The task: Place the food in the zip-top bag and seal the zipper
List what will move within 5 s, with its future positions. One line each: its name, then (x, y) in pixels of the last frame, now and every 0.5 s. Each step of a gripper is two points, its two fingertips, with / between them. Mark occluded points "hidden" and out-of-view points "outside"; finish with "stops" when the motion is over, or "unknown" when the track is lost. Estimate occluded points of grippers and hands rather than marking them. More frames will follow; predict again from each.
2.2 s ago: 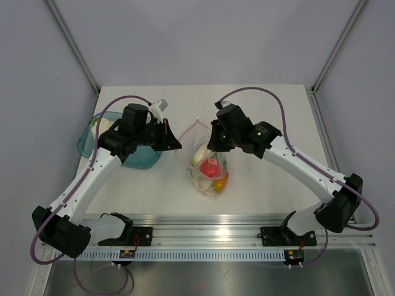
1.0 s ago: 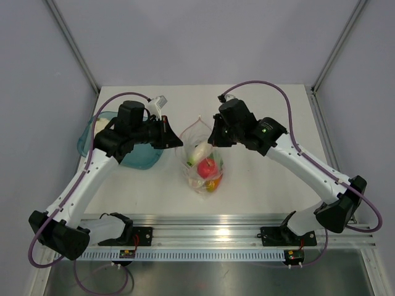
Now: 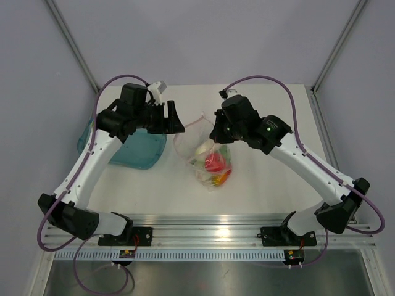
clear zip-top bag: (204, 150) (199, 152) (198, 152) (199, 152) (200, 152) (200, 152) (198, 152) (193, 151) (194, 152) (196, 152) (193, 154)
white cauliflower with green leaves: (106, 132) (106, 132) (106, 132) (106, 132) (106, 132) (109, 132) (113, 117) (137, 118) (163, 129) (174, 134) (175, 146)
red tomato: (215, 162) (212, 160) (210, 159) (211, 160) (212, 160) (212, 160) (209, 159) (204, 157) stops
white radish: (204, 150) (197, 152) (194, 154) (195, 155) (195, 155) (195, 155) (193, 154) (189, 152) (189, 152) (191, 153) (192, 149)
orange-red pepper: (222, 176) (220, 173) (218, 171) (219, 171) (219, 171) (219, 171) (219, 170) stops
green leafy vegetable: (224, 154) hidden hidden hidden hidden hidden hidden (207, 146) stops
robot's left gripper: (169, 129)/(183, 128) (111, 126)/(130, 116) (92, 139)/(108, 124) (93, 137)/(107, 122) (96, 135)/(108, 122) (105, 129)/(106, 129) (102, 113)/(104, 111) (134, 118)/(136, 117) (158, 129)/(160, 129) (169, 135)/(171, 134) (166, 142)/(169, 141)
robot's right gripper: (212, 136)/(212, 136) (199, 134)/(199, 134) (196, 139)/(196, 139) (197, 141)/(197, 141) (197, 141)/(197, 141) (197, 141)/(197, 141) (196, 141)/(196, 141) (180, 136)/(180, 136) (180, 133)/(180, 133) (186, 134)/(186, 134) (190, 134)/(190, 134)

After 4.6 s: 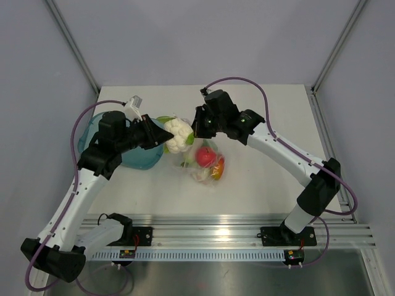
clear zip-top bag: (197, 152) (192, 155) (194, 157) (188, 157) (192, 158) (195, 157) (201, 159) (201, 160) (201, 154) (204, 152) (206, 154)
white cauliflower with green leaves: (177, 135) (175, 150) (185, 161) (182, 164) (185, 166) (192, 168) (197, 169) (197, 170) (196, 164) (197, 161) (198, 161)
red tomato: (206, 157) (204, 158) (202, 158) (201, 160) (205, 162) (209, 164) (212, 167) (213, 167) (211, 168) (215, 167) (216, 168)
white radish: (192, 153) (193, 148) hidden (188, 150) (190, 150) (193, 150) hidden hidden hidden (212, 147) (215, 147)
orange-red pepper: (218, 168) (217, 169) (214, 165) (212, 169) (212, 171) (213, 174) (213, 177) (212, 177) (209, 178) (213, 176) (215, 176)
green leafy vegetable: (210, 147) (208, 147) hidden hidden hidden hidden hidden hidden hidden (221, 155) (224, 156)
robot's left gripper: (170, 136)/(172, 135) (166, 149)/(169, 149) (177, 158)/(183, 159) (170, 143)/(179, 147) (163, 154)/(175, 156) (183, 154)/(183, 154) (186, 145)/(186, 145) (184, 144)/(184, 144) (191, 141)/(191, 141) (196, 139)/(196, 139) (199, 139)/(199, 139)
robot's right gripper: (187, 135)/(187, 135) (188, 131)/(188, 131) (182, 134)/(182, 134) (187, 136)/(187, 136) (192, 139)/(192, 139) (192, 148)/(193, 148) (178, 162)/(194, 153) (174, 164)/(189, 155) (193, 144)/(210, 135) (216, 137)/(230, 125) (220, 133)/(226, 120)

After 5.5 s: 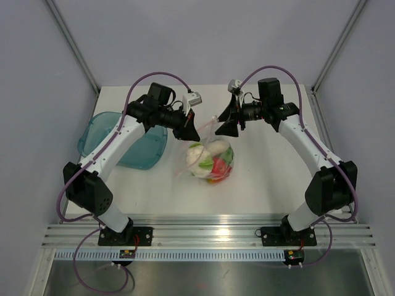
clear zip-top bag: (207, 155) (207, 155) (207, 158) (207, 160) (207, 161) (207, 162) (209, 163) (218, 156) (221, 147) (223, 145) (223, 137)
white cauliflower with green leaves: (199, 160) (199, 160) (197, 160) (194, 161) (193, 162) (194, 161) (196, 159) (208, 154) (209, 147) (212, 144) (214, 136)
red tomato: (218, 168) (218, 169) (214, 172) (210, 176) (209, 176) (209, 176) (210, 176) (221, 169) (220, 161) (223, 160) (223, 152)
white radish: (217, 147) (218, 148) (219, 154) (217, 158) (216, 160) (216, 160) (220, 160) (230, 153) (232, 147) (235, 146) (236, 138)
orange-red pepper: (217, 176) (219, 176) (224, 177) (222, 180) (222, 181) (222, 181) (223, 182) (230, 177) (225, 169) (226, 169) (222, 160)
green leafy vegetable: (226, 156) (228, 157) (233, 162) (232, 165) (231, 166) (232, 166) (234, 168) (243, 161) (239, 154) (243, 154) (241, 146)
robot's left gripper: (200, 139)/(200, 139) (202, 138)/(202, 138) (198, 131)/(204, 139) (204, 125)/(209, 141) (209, 131)/(212, 143) (215, 135)/(216, 137) (217, 137)/(217, 137) (207, 140)/(207, 140) (187, 142)/(187, 142) (182, 142)/(182, 142) (186, 133)/(186, 133)
robot's right gripper: (215, 133)/(217, 121) (212, 130)/(213, 126) (213, 137)/(213, 137) (210, 141)/(210, 141) (208, 142)/(208, 142) (208, 143)/(208, 143) (215, 140)/(215, 140) (228, 132)/(228, 132) (237, 124)/(237, 124) (241, 122)/(241, 122) (243, 117)/(243, 117)

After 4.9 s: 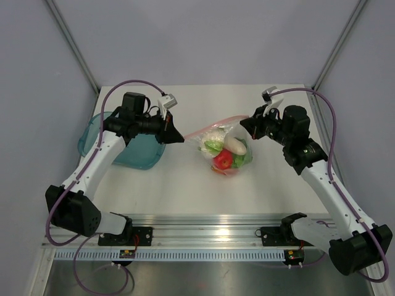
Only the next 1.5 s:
clear zip-top bag: (222, 144) (225, 117) (209, 120) (197, 126)
white cauliflower with green leaves: (213, 142) (216, 116) (197, 129) (183, 140)
red tomato: (223, 159) (224, 130) (213, 129) (203, 134)
white radish: (235, 146) (237, 117) (212, 117) (195, 124)
orange-red pepper: (223, 169) (220, 135) (221, 125) (217, 125)
green leafy vegetable: (241, 154) (238, 124) (222, 111) (209, 112)
robot's left gripper: (183, 139)/(184, 139) (195, 104)/(195, 104) (192, 117)/(203, 124) (164, 114)/(182, 121)
robot's right gripper: (242, 121)/(242, 121) (250, 93)/(250, 93) (248, 117)/(269, 115) (268, 126)/(290, 133)

